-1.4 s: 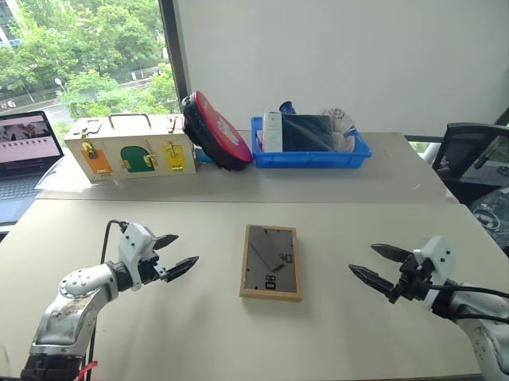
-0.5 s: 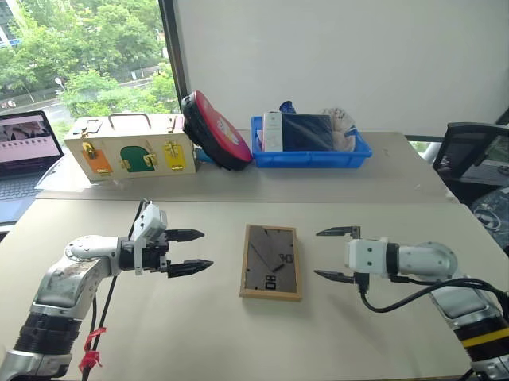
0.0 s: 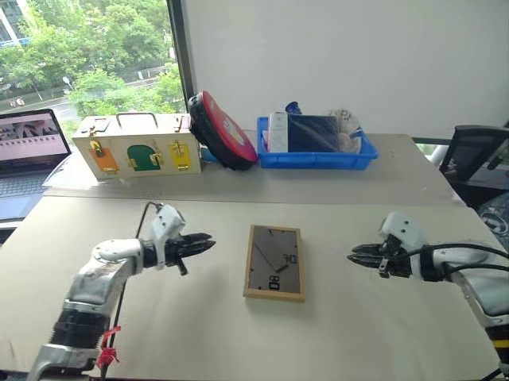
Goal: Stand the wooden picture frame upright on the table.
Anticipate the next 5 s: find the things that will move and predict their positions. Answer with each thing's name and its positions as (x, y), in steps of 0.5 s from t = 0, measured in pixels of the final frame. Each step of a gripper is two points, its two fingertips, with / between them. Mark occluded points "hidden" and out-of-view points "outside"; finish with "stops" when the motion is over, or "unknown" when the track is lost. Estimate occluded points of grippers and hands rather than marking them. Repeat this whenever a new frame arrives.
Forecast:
wooden picture frame: (271, 262) (262, 264) (252, 267) (251, 267) (253, 267) (257, 262) (259, 260) (265, 247) (266, 245) (269, 240) (269, 234)
left gripper: (216, 242)/(212, 236) (215, 255)/(211, 251) (213, 269)/(210, 266) (203, 254)/(200, 253) (216, 272)/(207, 263) (239, 286)/(225, 276) (247, 282)/(231, 275) (258, 270)/(241, 270) (260, 266)/(247, 268) (253, 255)/(244, 257) (248, 246)/(241, 248)
right gripper: (347, 256)/(352, 249) (318, 261)/(321, 257) (288, 266)/(291, 264) (288, 265)/(292, 263) (292, 262)/(296, 259) (284, 257)/(288, 255) (285, 260)/(289, 258) (272, 263)/(275, 260) (274, 264)/(277, 260) stops

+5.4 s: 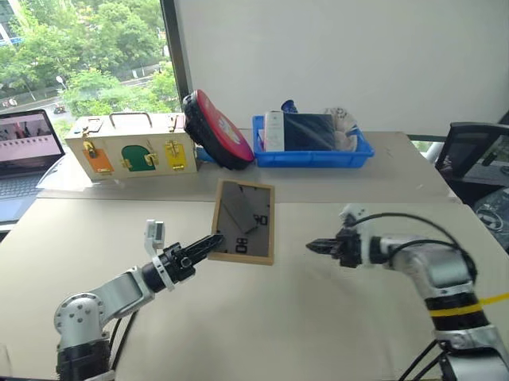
wooden picture frame: (243, 221) (263, 239) (268, 243) (271, 240) (271, 236) (274, 229) (278, 224) (284, 206) (286, 180) (270, 203) (261, 217)
left gripper: (224, 237)/(218, 238) (242, 250)/(235, 252) (248, 254)/(241, 256) (250, 252)/(243, 253) (249, 248)/(243, 249) (252, 240)/(246, 242) (255, 235)/(248, 237) (240, 249)/(230, 250) (217, 260)/(199, 250) (214, 248)/(194, 235) (212, 240)/(193, 226)
right gripper: (305, 245)/(309, 244) (270, 221)/(274, 211) (256, 225)/(269, 210) (265, 241)/(278, 216) (305, 231)/(310, 213) (313, 206)/(311, 221) (300, 201)/(300, 223) (298, 192)/(299, 206) (296, 177)/(293, 190) (274, 212)/(276, 214) (266, 234)/(271, 229)

